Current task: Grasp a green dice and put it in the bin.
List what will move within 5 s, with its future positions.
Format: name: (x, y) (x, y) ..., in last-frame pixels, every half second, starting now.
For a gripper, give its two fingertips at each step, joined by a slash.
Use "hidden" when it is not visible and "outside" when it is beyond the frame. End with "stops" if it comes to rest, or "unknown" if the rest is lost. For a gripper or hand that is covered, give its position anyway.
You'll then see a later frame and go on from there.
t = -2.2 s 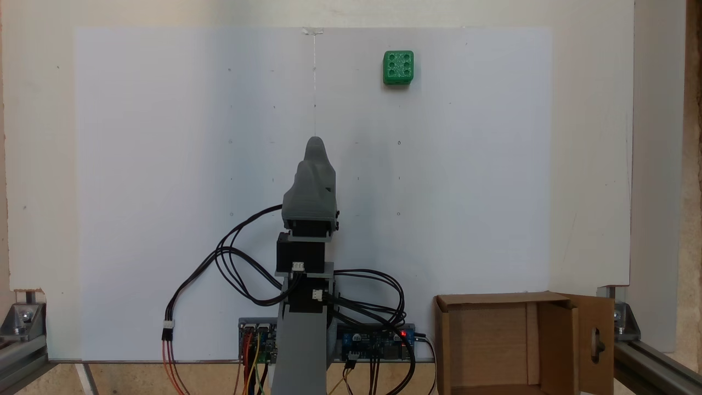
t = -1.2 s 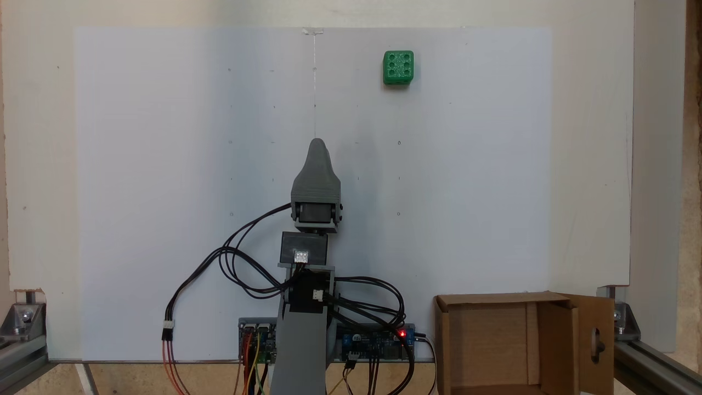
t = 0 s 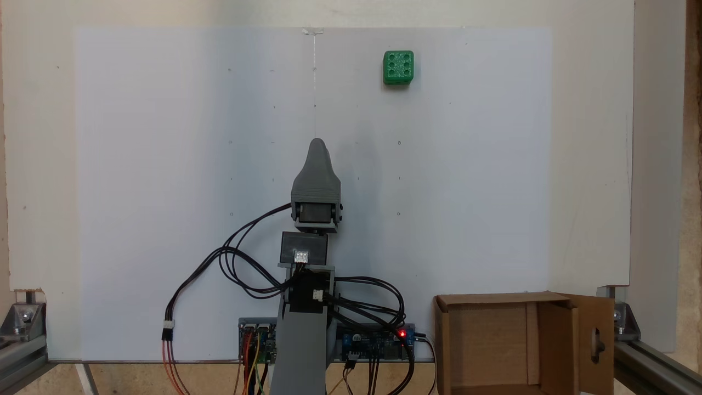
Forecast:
gripper: (315, 140)/(317, 151) (314, 140)/(317, 151) (314, 140)/(317, 151) (310, 136)/(314, 144) (323, 99)/(323, 129) (357, 89)/(344, 136) (396, 38)/(375, 89) (405, 28)/(388, 77) (387, 34)/(384, 84) (392, 27)/(389, 76) (397, 23)/(393, 71)

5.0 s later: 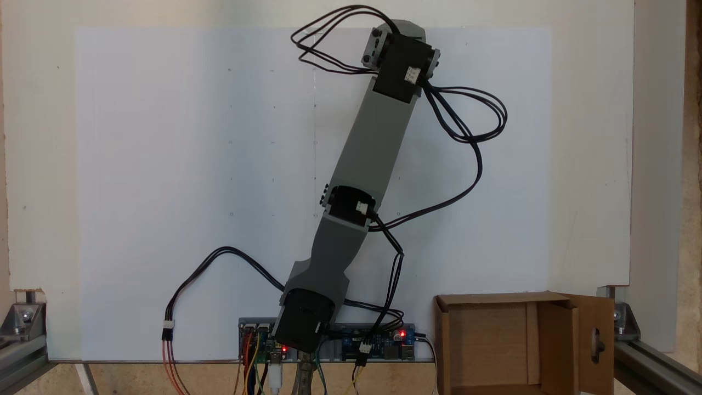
gripper: (397, 23)/(393, 71) (402, 24)/(397, 71) (401, 28)/(397, 74) (400, 30)/(395, 75) (405, 28)/(400, 72) (406, 31)/(400, 73) (404, 32)/(399, 73) (404, 39)/(399, 73) (408, 45)/(405, 67) (424, 35)/(418, 60) (502, 161)/(482, 181)

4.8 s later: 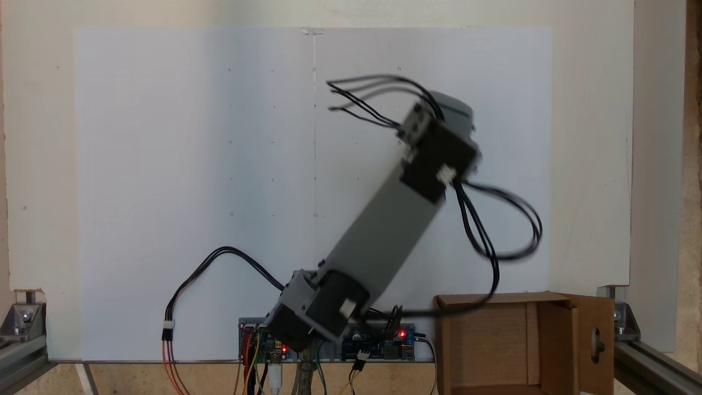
green dice: hidden hidden (503, 343) (507, 338) (514, 329) (521, 320) stops
gripper: (432, 86)/(423, 110) (554, 287)/(525, 294) (536, 349)/(510, 351) (547, 348)/(504, 351) (623, 292)/(563, 292) (413, 42)/(389, 91) (295, 74)/(296, 115) (326, 76)/(321, 102) (325, 97)/(322, 109) (322, 129)/(320, 120) (321, 152)/(320, 144)

